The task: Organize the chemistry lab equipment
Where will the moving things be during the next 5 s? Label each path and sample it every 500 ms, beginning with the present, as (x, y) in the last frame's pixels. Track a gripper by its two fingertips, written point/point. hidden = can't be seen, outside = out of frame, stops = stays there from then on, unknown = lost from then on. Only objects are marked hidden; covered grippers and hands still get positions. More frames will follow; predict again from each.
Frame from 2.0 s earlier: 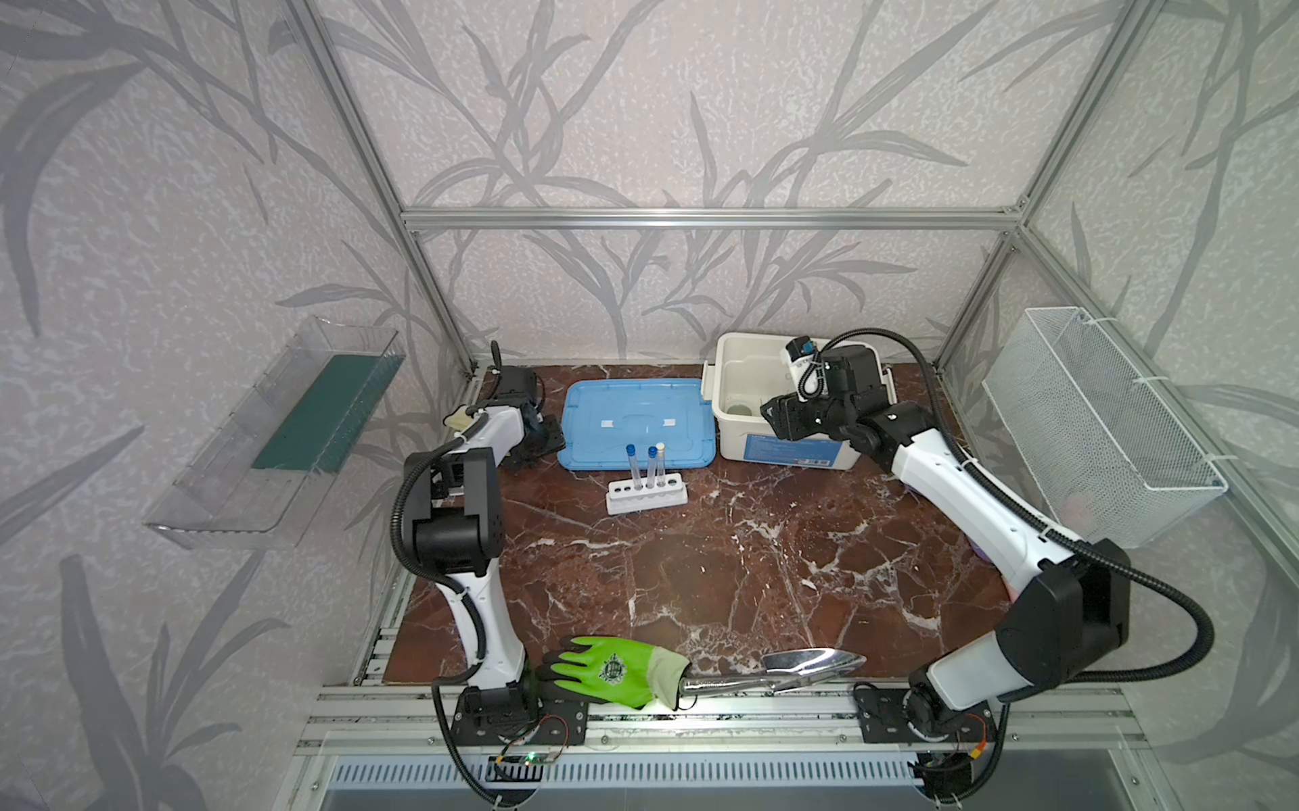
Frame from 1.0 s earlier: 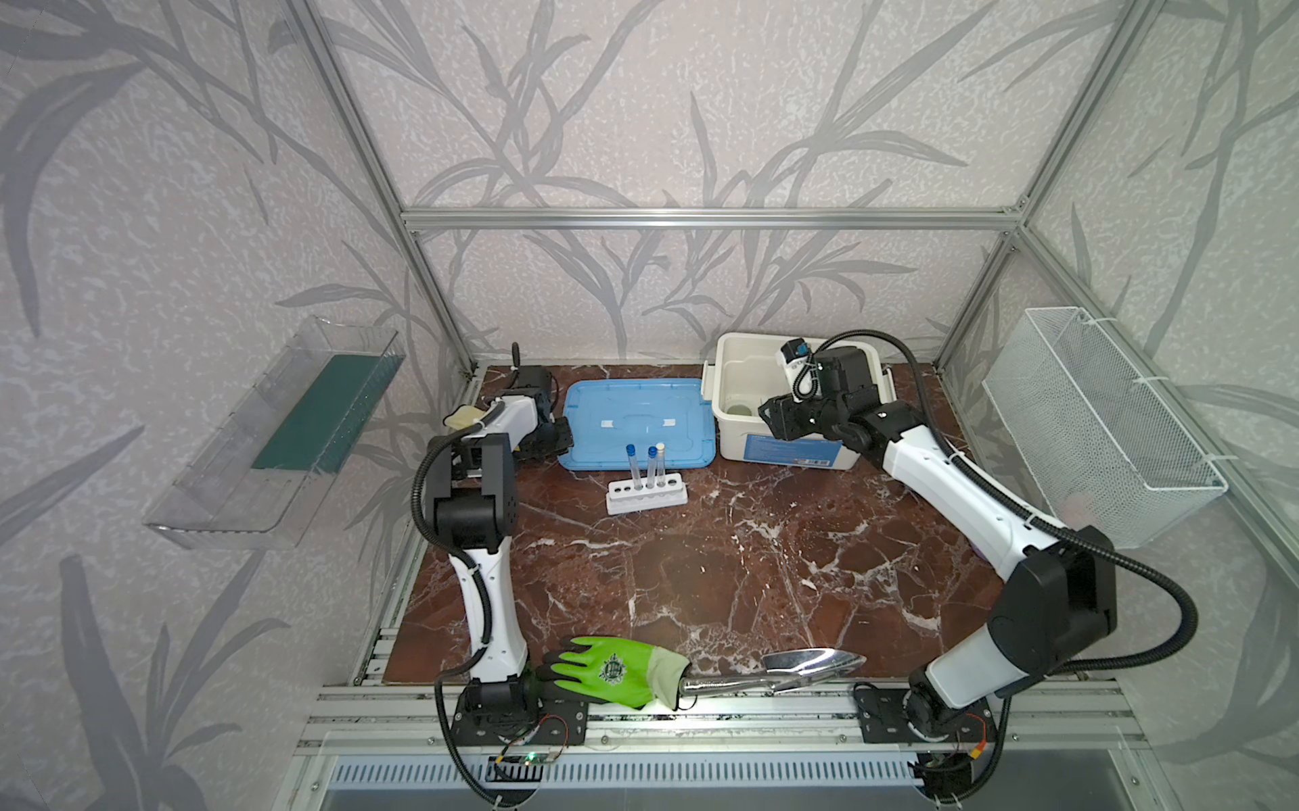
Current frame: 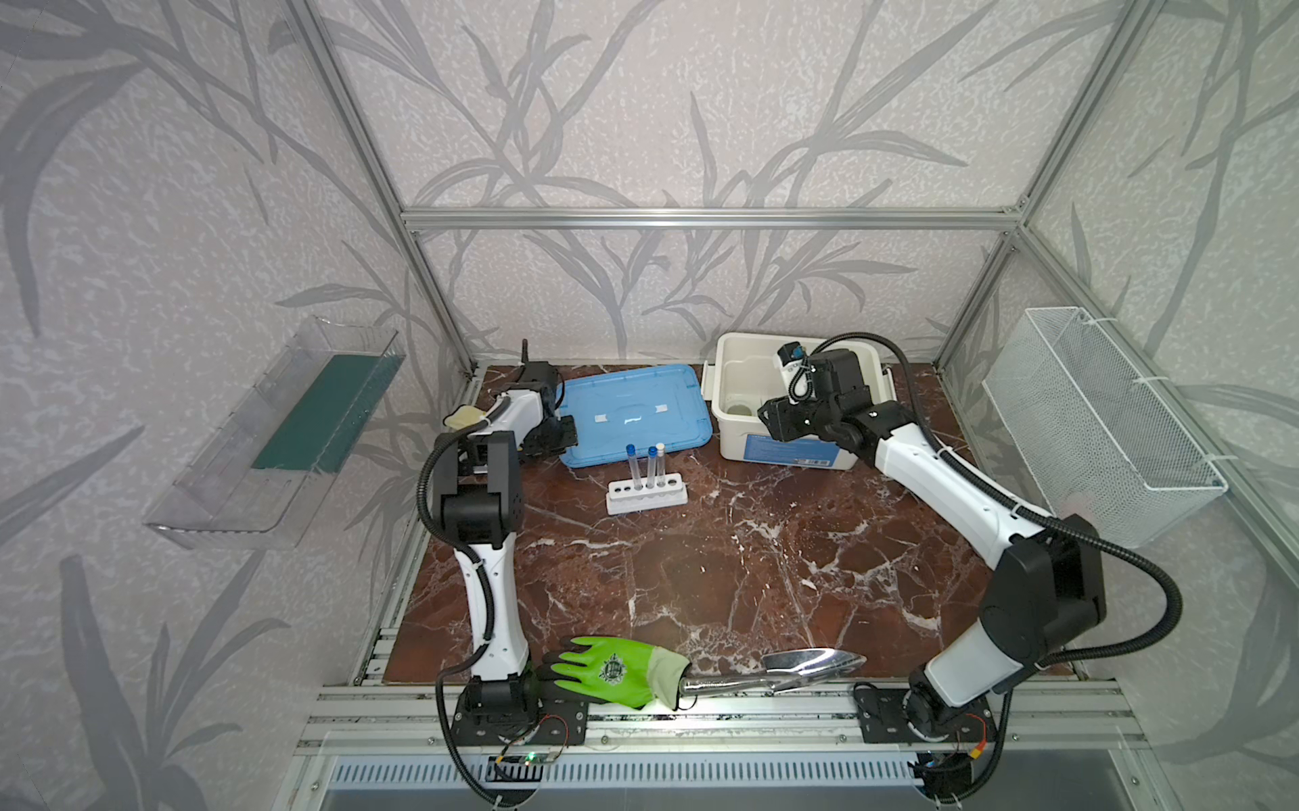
blue plastic box lid: (633, 414) (621, 391) (621, 361) (621, 330) (630, 333) (645, 356) (656, 361) (668, 363) (676, 359) (695, 341) (715, 323)
robot's left gripper: (561, 452)/(561, 452) (548, 416)/(549, 415) (532, 382)/(533, 382) (502, 342)/(503, 342) (520, 374)/(521, 374) (527, 387)/(528, 387) (534, 392)/(535, 392) (549, 392)/(550, 392) (558, 383)/(570, 383) (550, 362)/(579, 359) (593, 331)/(625, 320)
robot's right gripper: (758, 414)/(782, 407) (757, 415)/(780, 409) (755, 414)/(776, 410) (742, 392)/(765, 385) (750, 366)/(765, 357) (750, 370)/(760, 362) (739, 372)/(744, 363) (736, 373)/(738, 369) (739, 369)/(742, 368) (776, 351)/(784, 346) (774, 345)/(783, 336)

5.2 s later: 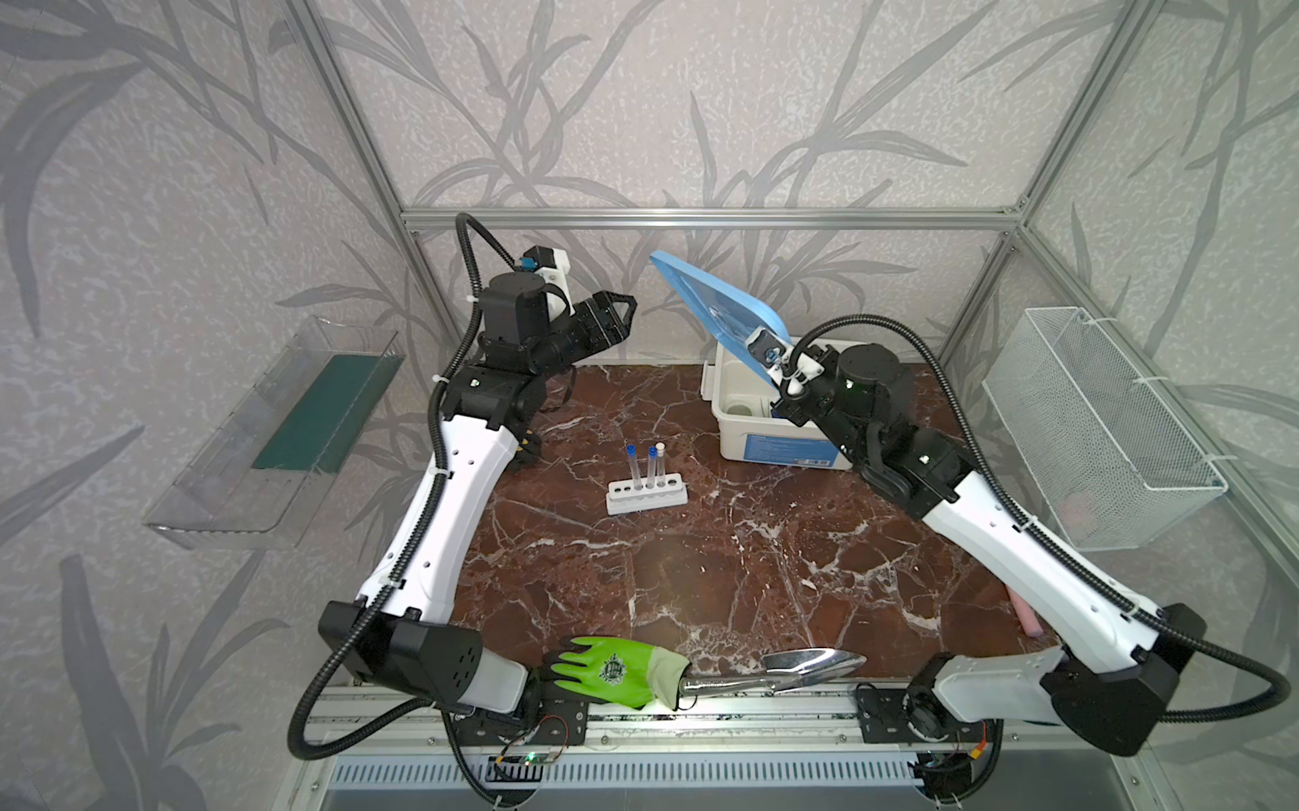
blue plastic box lid: (723, 316) (726, 315) (747, 313) (748, 327) (732, 347) (726, 337) (729, 321) (725, 306) (717, 290) stops
robot's left gripper: (604, 317)/(635, 302) (642, 323)/(667, 299) (645, 329)/(667, 304) (646, 317)/(664, 291) (672, 316)/(689, 289) (680, 311)/(690, 293) (686, 299)/(688, 294) (684, 286)/(686, 282) (673, 268)/(674, 264) (676, 272)/(678, 267) (685, 274)/(687, 269)
robot's right gripper: (770, 355)/(780, 345) (756, 359)/(763, 349) (769, 346)/(775, 337) (772, 356)/(779, 348) (742, 374)/(747, 365) (735, 366)/(739, 357) (726, 378)/(732, 362) (727, 397)/(740, 365) (760, 444)/(793, 406) (771, 427)/(798, 430) (767, 406)/(767, 430)

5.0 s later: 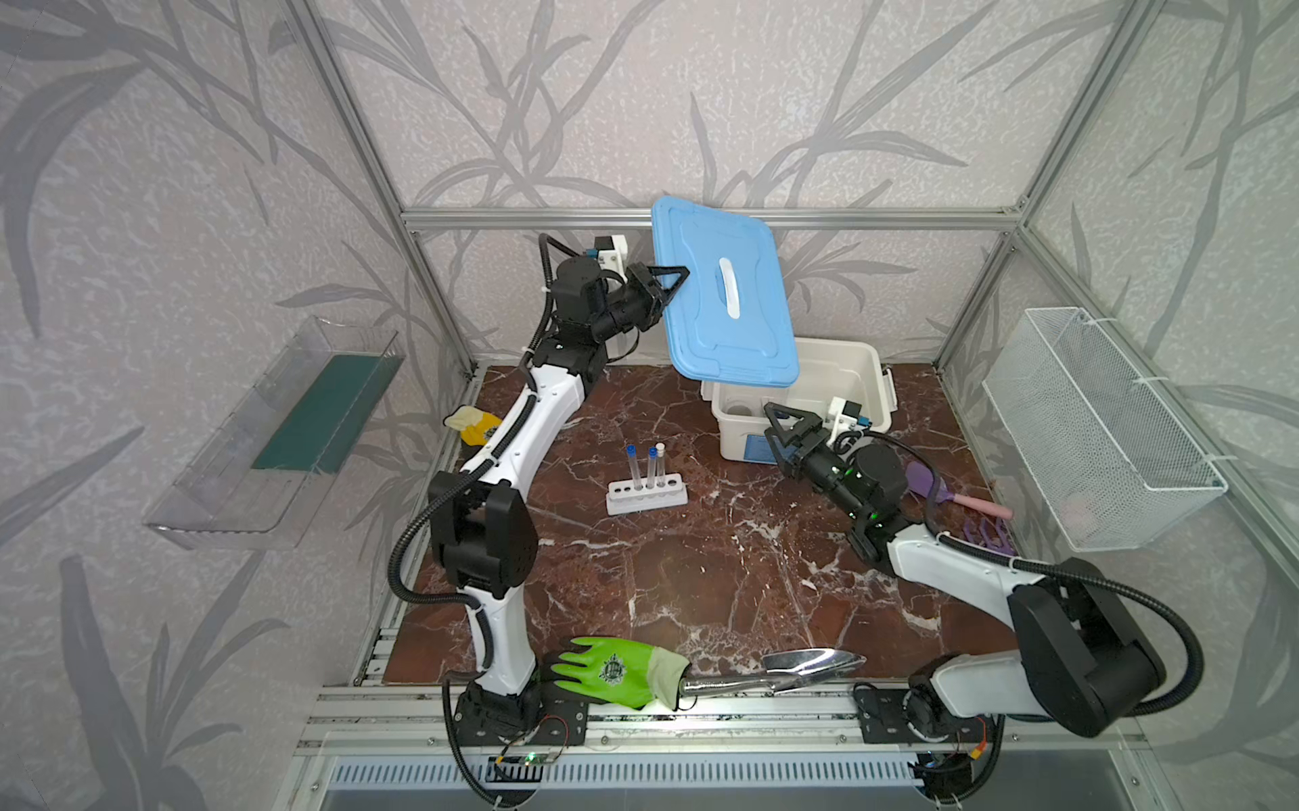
blue plastic box lid: (725, 292) (733, 298) (739, 306) (735, 313) (749, 313) (766, 311) (774, 316) (786, 345) (784, 365) stops
robot's left gripper: (685, 274)/(687, 269) (693, 279)/(695, 274) (700, 291)/(702, 287) (700, 301)/(702, 297) (694, 320)/(704, 307) (689, 325)/(705, 309) (665, 322)/(682, 308) (623, 320)/(639, 304) (657, 330)/(672, 316) (693, 338)/(708, 323) (698, 342)/(713, 329)
robot's right gripper: (767, 406)/(767, 430) (755, 375)/(746, 397) (757, 362)/(747, 381) (756, 367)/(751, 380) (766, 358)/(762, 365) (799, 346)/(796, 352) (818, 331)/(817, 336) (841, 352)/(841, 357) (837, 368)/(837, 373) stops

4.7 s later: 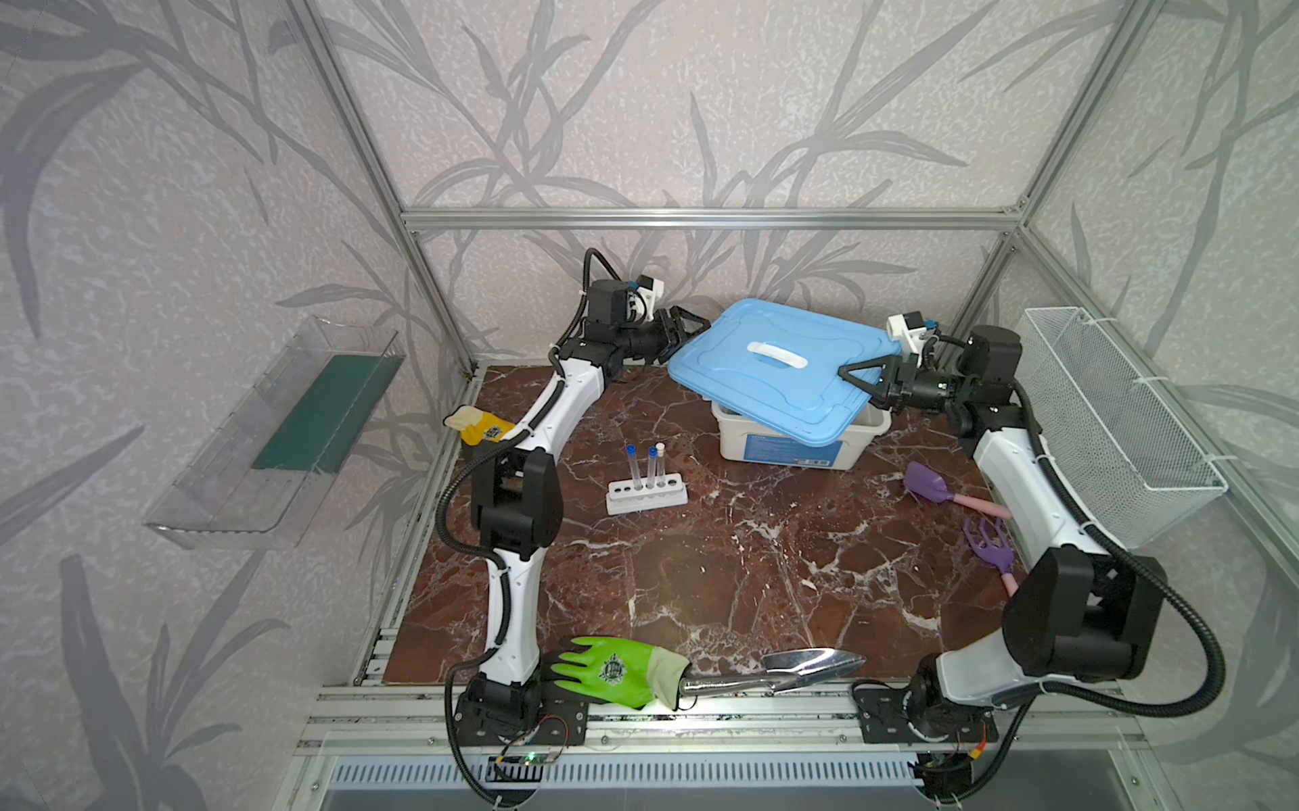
robot's left gripper: (695, 338)/(711, 324) (699, 342)/(714, 329) (698, 344)/(708, 334) (699, 344)/(708, 334) (699, 356)/(708, 347) (698, 364)/(708, 355) (707, 371)/(717, 362) (709, 374)/(720, 365) (717, 373)/(729, 364) stops

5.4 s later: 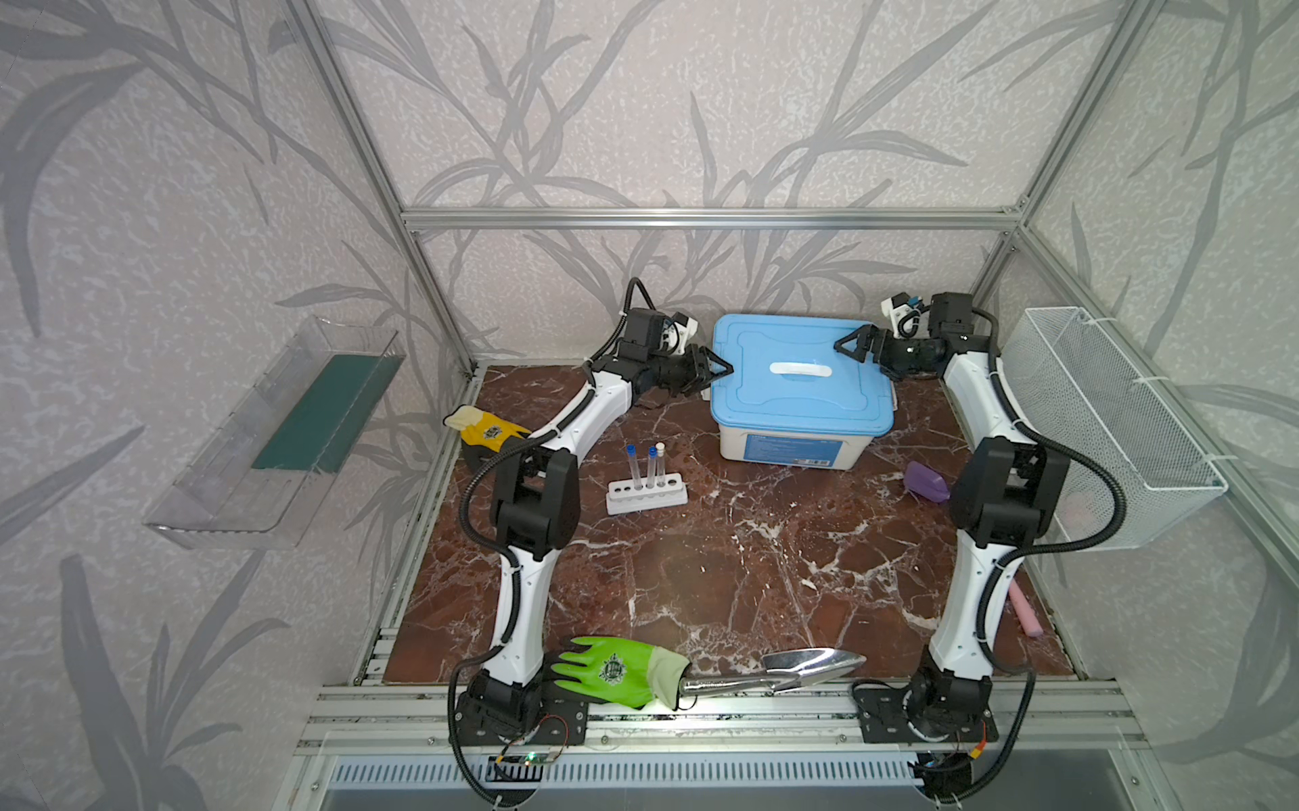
robot's right gripper: (834, 345)/(860, 361) (834, 344)/(860, 359) (836, 344)/(863, 357) (836, 347)/(869, 355) (838, 349)/(877, 353) (842, 352)/(883, 355) (846, 357)/(889, 358) (852, 365)/(897, 366) (856, 348)/(902, 348) stops

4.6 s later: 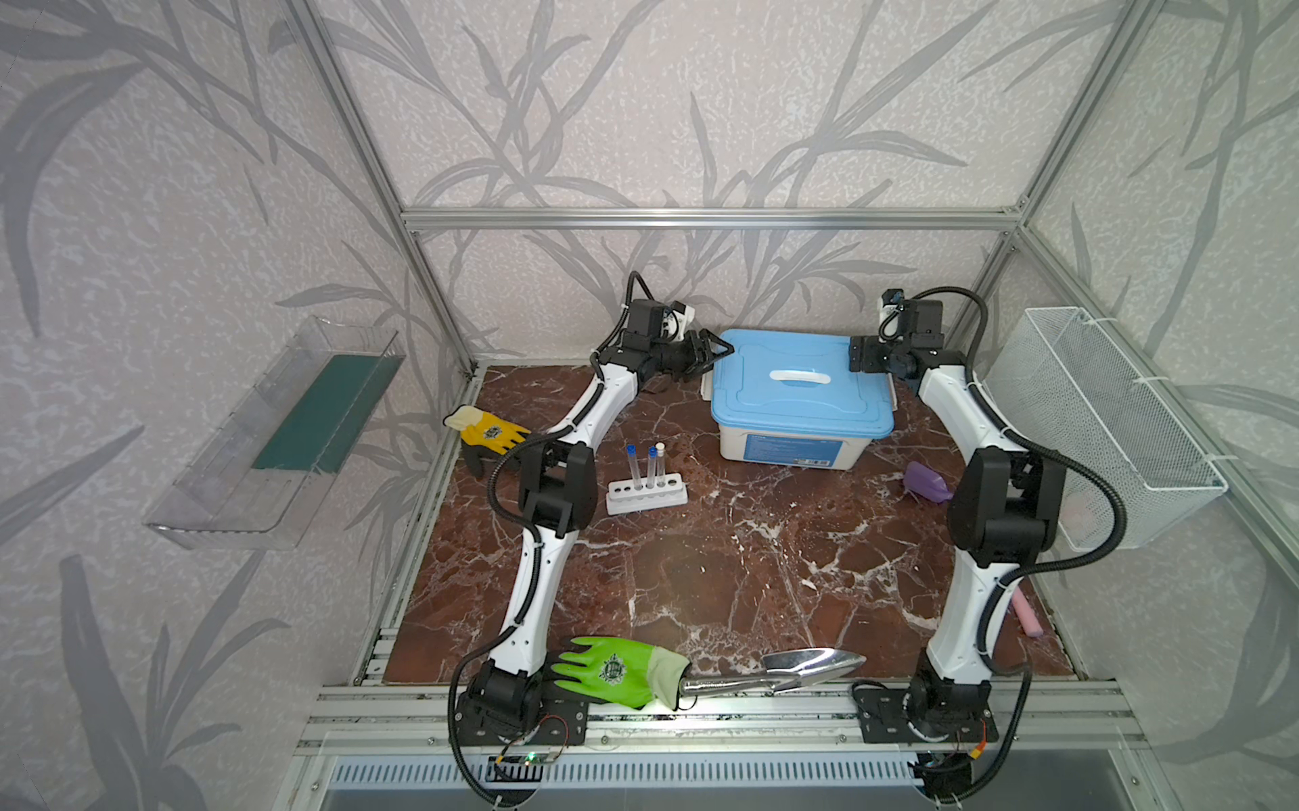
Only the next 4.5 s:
robot's left gripper: (718, 362)/(735, 349) (718, 362)/(735, 349) (718, 363)/(735, 349) (714, 361)/(734, 348) (707, 353)/(730, 342) (739, 354)/(770, 357) (760, 387)/(792, 393) (763, 385)/(794, 391) (756, 379)/(786, 383) (755, 377)/(785, 381)
robot's right gripper: (850, 349)/(894, 348) (850, 345)/(893, 345) (850, 341)/(893, 343) (845, 345)/(891, 349) (848, 342)/(895, 346) (853, 369)/(898, 376) (874, 375)/(918, 389) (868, 378)/(908, 395) (860, 383)/(895, 401) (864, 381)/(888, 395)

